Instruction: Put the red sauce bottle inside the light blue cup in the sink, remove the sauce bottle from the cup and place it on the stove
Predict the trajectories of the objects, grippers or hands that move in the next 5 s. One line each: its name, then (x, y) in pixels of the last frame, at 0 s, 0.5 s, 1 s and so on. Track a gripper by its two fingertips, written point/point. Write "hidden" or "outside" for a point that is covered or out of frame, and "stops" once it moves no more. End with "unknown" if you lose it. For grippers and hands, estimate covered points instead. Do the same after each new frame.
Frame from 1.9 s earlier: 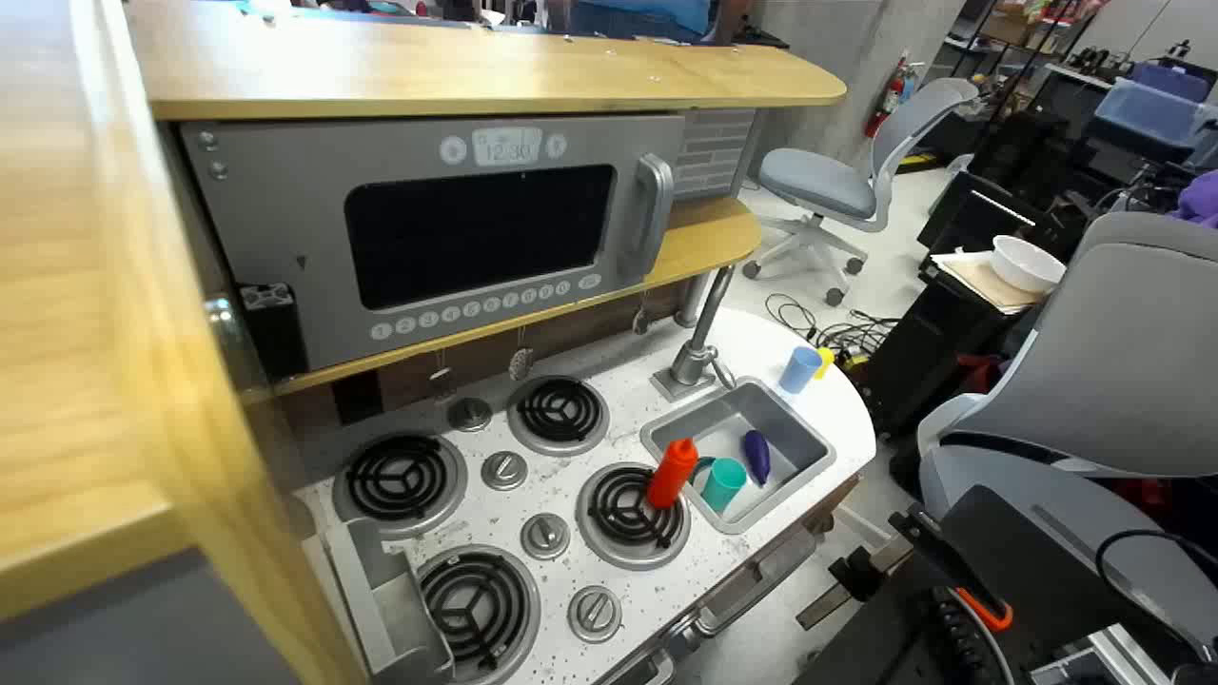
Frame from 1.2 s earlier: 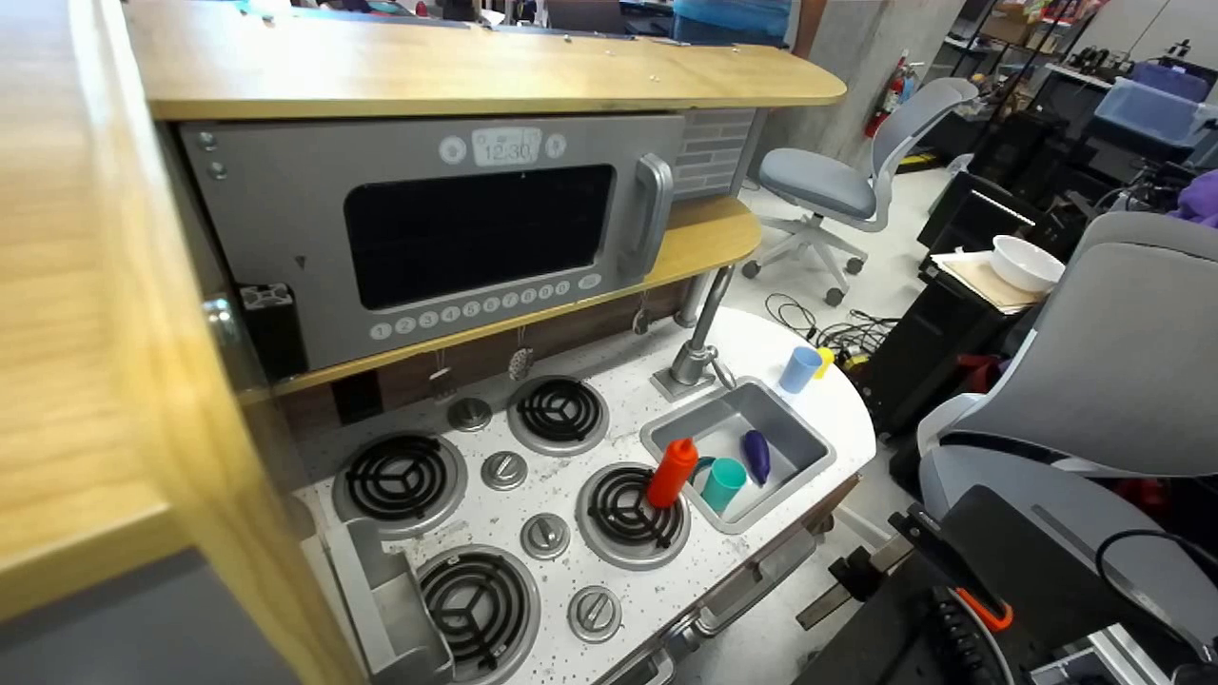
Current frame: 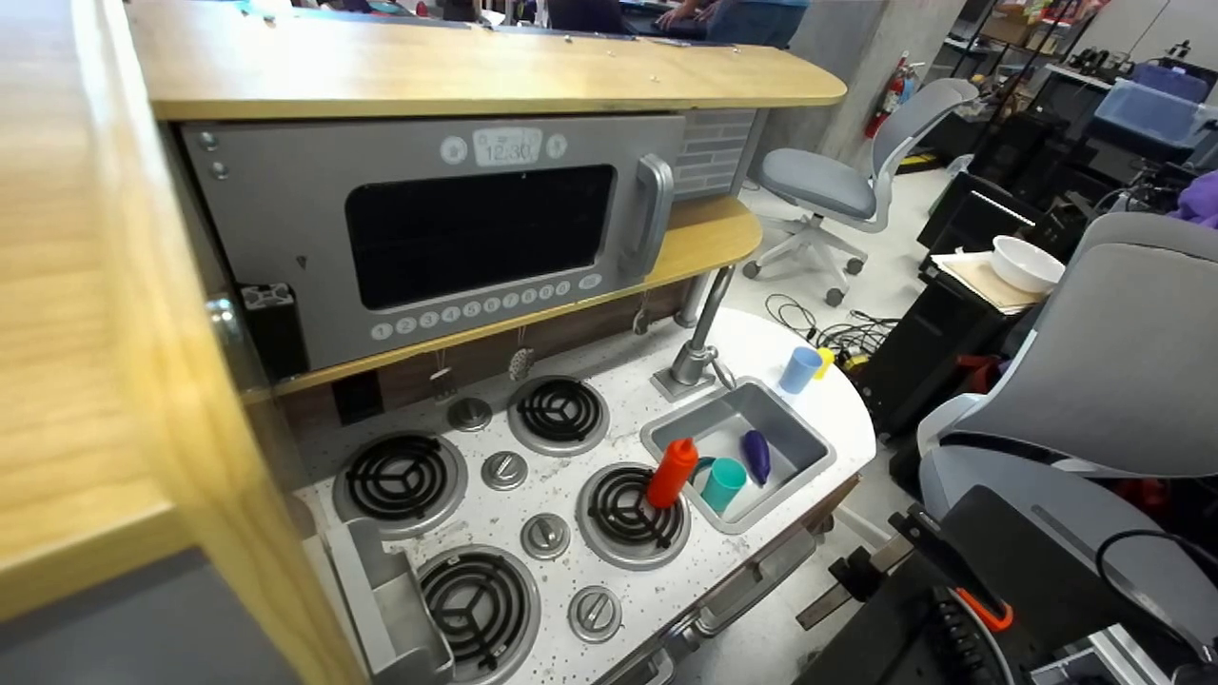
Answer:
red sauce bottle: (672, 474) (672, 474) (672, 474) (672, 474) (672, 474) (672, 474) (672, 474) (673, 474) (675, 474) (682, 472) (712, 458)
gripper: outside (1142, 399)/(1048, 444) (968, 439)/(898, 471) (866, 422)/(802, 450) (798, 414)/(738, 442) (756, 412)/(699, 444) (736, 432)/(683, 469) (711, 439)/(660, 479) (697, 442)/(651, 480) (686, 452)/(665, 468) (714, 441)/(692, 454)

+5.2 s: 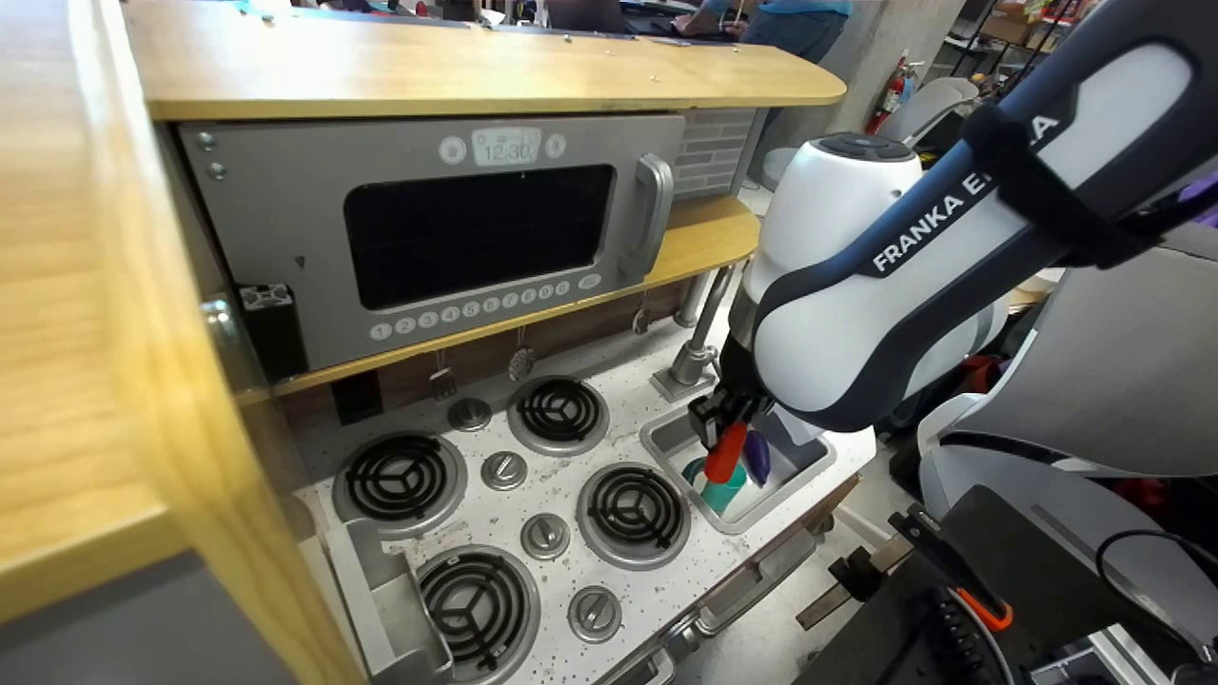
red sauce bottle: (729, 449) (734, 450) (740, 452) (741, 459) (732, 474) stops
gripper: (733, 434)/(711, 446) (754, 432)/(733, 443) (755, 436)/(735, 448) (748, 441)/(727, 453) (763, 434)/(719, 459) (791, 438)/(743, 465) (790, 439)/(743, 467) (780, 444)/(734, 473) (770, 450)/(726, 479) (749, 456)/(725, 472) (743, 456)/(725, 468)

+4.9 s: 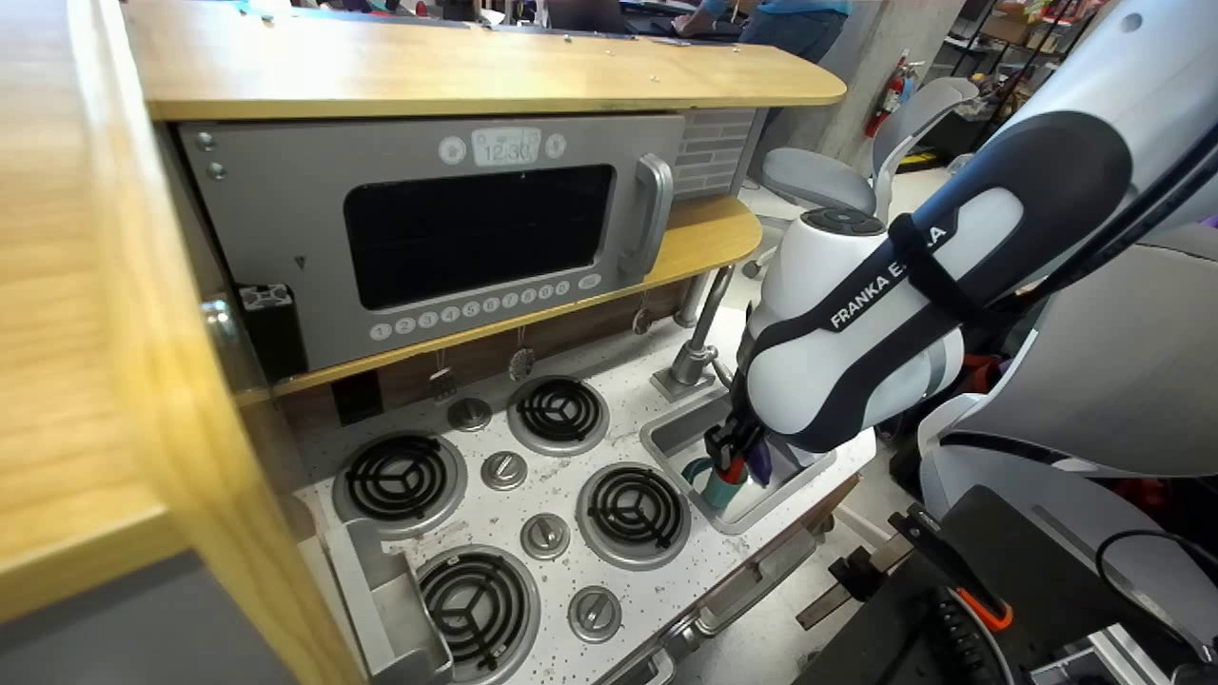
red sauce bottle: (731, 474) (731, 461) (726, 440) (701, 426) (672, 443) (668, 463) (684, 476) (700, 484) (697, 489) (685, 483) (678, 481)
gripper: (743, 456)/(725, 468) (744, 456)/(726, 468) (749, 416)/(731, 429) (723, 400)/(703, 412) (692, 419)/(671, 433) (690, 435)/(669, 450) (710, 449)/(690, 466) (720, 458)/(701, 475) (715, 462)/(696, 479) (704, 457)/(684, 474) (696, 451)/(672, 471)

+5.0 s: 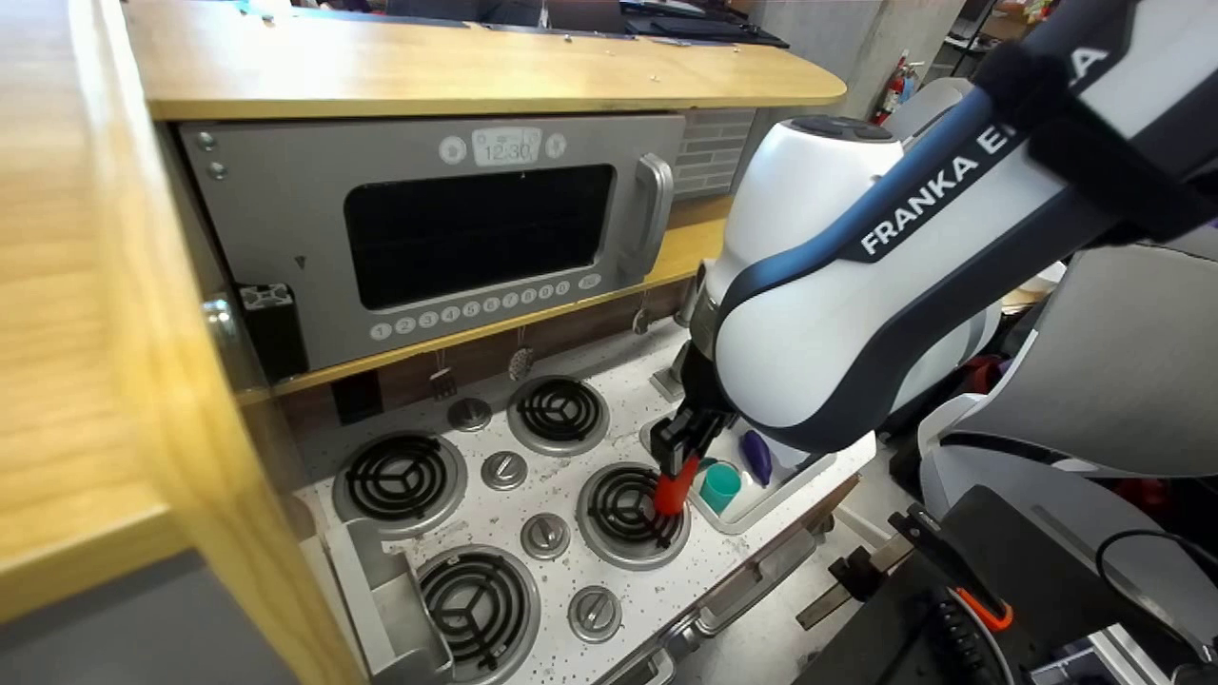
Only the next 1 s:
gripper: (696, 451)/(672, 471) (720, 433)/(671, 472) (791, 403)/(740, 440)

